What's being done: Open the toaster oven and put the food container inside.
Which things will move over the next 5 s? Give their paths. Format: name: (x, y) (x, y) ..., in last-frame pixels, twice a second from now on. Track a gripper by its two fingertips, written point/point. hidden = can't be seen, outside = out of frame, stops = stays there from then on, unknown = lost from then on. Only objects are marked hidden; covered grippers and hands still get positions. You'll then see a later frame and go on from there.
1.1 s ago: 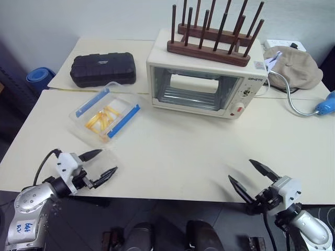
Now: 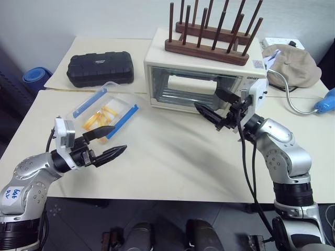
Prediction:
toaster oven glass door: (192, 89) (189, 109) (187, 124) (181, 130) (181, 130) (181, 130) (181, 130) (181, 130) (181, 130) (183, 130) (187, 129)
clear food container with blue clips: (104, 114) (104, 114) (104, 114) (104, 114) (104, 114) (104, 114) (117, 114) (153, 113) (182, 113) (183, 118) (189, 115)
left gripper: (115, 127)/(127, 146) (127, 88)/(133, 94) (160, 109)/(161, 112) (147, 129)/(153, 135) (117, 126)/(123, 132) (102, 123)/(104, 128) (104, 119)/(104, 122) (131, 108)/(131, 112) (154, 95)/(154, 99) (156, 91)/(157, 95) (166, 134)/(167, 136)
right gripper: (194, 103)/(215, 90) (191, 140)/(208, 120) (207, 165)/(221, 146) (225, 139)/(244, 116) (213, 140)/(229, 115) (202, 143)/(217, 117) (201, 146)/(216, 120) (208, 149)/(224, 124) (213, 151)/(231, 127) (208, 151)/(223, 132) (195, 141)/(196, 140)

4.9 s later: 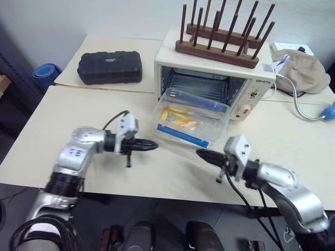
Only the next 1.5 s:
toaster oven glass door: (189, 130) (186, 128) (184, 126) (183, 124)
clear food container with blue clips: (191, 118) (189, 108) (189, 99) (188, 90)
left gripper: (158, 144)/(158, 146) (155, 132)/(156, 140) (140, 129)/(143, 145) (125, 127)/(129, 149)
right gripper: (196, 153)/(197, 151) (199, 140)/(200, 138) (203, 138)/(204, 136) (208, 136)/(208, 134)

